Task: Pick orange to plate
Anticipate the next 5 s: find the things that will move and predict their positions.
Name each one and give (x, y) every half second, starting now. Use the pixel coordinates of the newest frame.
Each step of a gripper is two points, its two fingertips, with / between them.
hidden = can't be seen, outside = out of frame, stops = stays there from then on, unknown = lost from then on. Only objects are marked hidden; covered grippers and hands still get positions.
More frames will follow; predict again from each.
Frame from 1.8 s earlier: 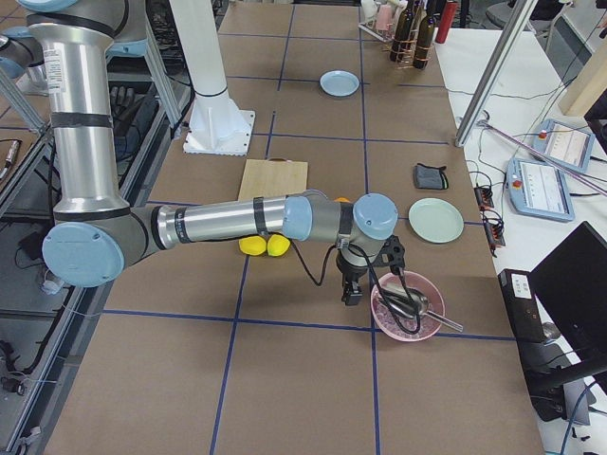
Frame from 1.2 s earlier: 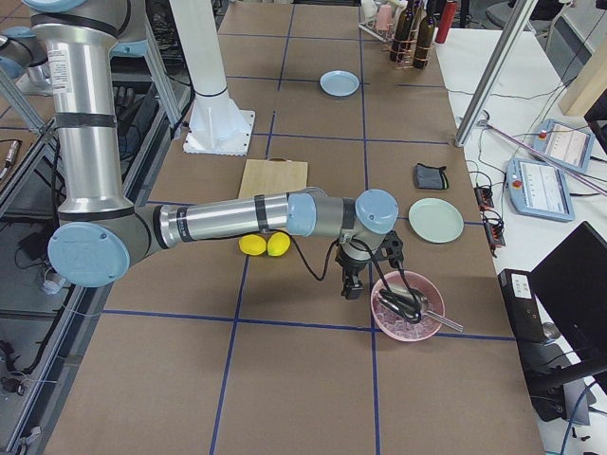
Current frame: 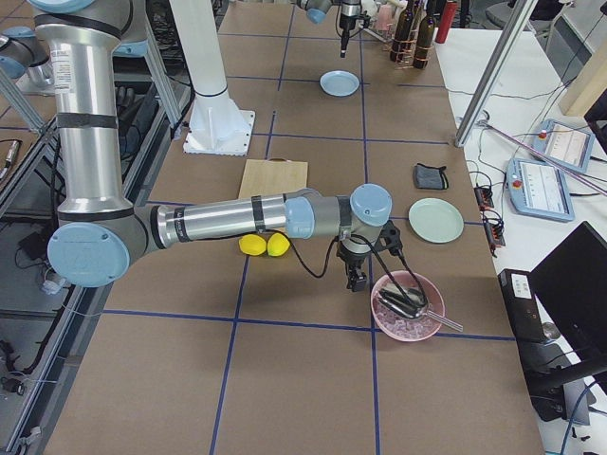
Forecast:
light blue plate: (340, 83) (340, 83) (339, 83) (338, 83) (338, 87) (338, 102) (335, 118) (332, 133) stops
robot's left gripper: (342, 52)/(341, 57) (340, 65)/(339, 71) (338, 69)/(337, 75) (337, 74)/(336, 76) (338, 76)/(338, 76) (336, 93)/(336, 93) (332, 116)/(332, 116) (329, 124)/(329, 124) (330, 108)/(331, 110) (329, 101)/(330, 103) (328, 101)/(330, 104)
robot's right gripper: (340, 256)/(350, 286) (339, 259)/(350, 288) (338, 260)/(349, 289) (337, 259)/(350, 287) (336, 259)/(348, 288) (333, 263)/(345, 290) (333, 263)/(346, 291) (333, 262)/(347, 290) (339, 236)/(351, 262) (344, 195)/(352, 218) (339, 192)/(345, 212)

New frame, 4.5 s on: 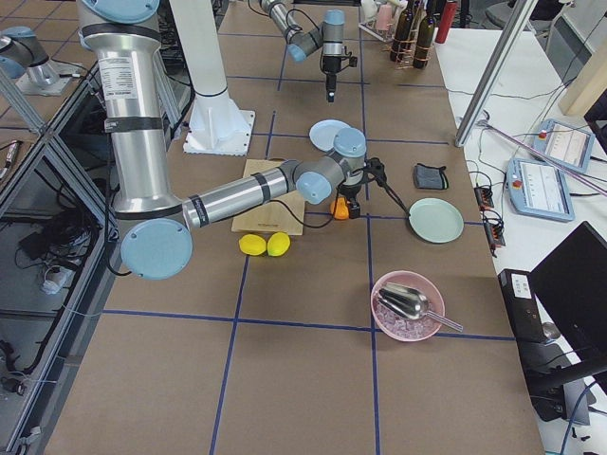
orange fruit: (341, 209) (341, 209) (341, 209) (341, 209) (341, 209) (341, 210) (341, 210) (342, 185) (343, 148) (338, 137) (334, 131)
robot's left gripper: (329, 101)/(330, 103) (328, 101)/(330, 104) (328, 101)/(330, 104) (328, 101)/(330, 103) (328, 100)/(330, 102) (328, 99)/(330, 101) (327, 97)/(329, 99) (326, 95)/(327, 96) (323, 90)/(325, 90) (321, 81)/(322, 82) (320, 81)/(322, 81)
robot's right gripper: (344, 194)/(352, 217) (339, 192)/(344, 212) (339, 194)/(343, 214) (339, 197)/(343, 216) (341, 196)/(345, 215) (341, 198)/(345, 218) (340, 202)/(344, 220) (343, 195)/(346, 211) (342, 142)/(342, 159) (340, 123)/(338, 138) (335, 127)/(332, 141)

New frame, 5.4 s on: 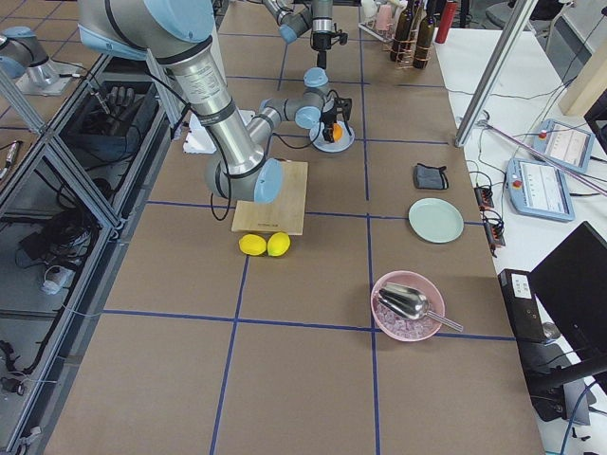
robot's left gripper: (320, 81)/(321, 81) (320, 81)/(322, 82) (325, 74)/(327, 75) (331, 51)/(328, 55) (341, 14)/(334, 20) outside outside outside outside outside outside
robot's right gripper: (335, 127)/(332, 142) (336, 121)/(333, 138) (345, 120)/(341, 139) (356, 172)/(357, 195) (352, 239)/(362, 266) (350, 276)/(361, 307) (351, 281)/(361, 313) (353, 278)/(360, 310) (350, 265)/(356, 296) (351, 258)/(356, 289) (352, 256)/(358, 286)

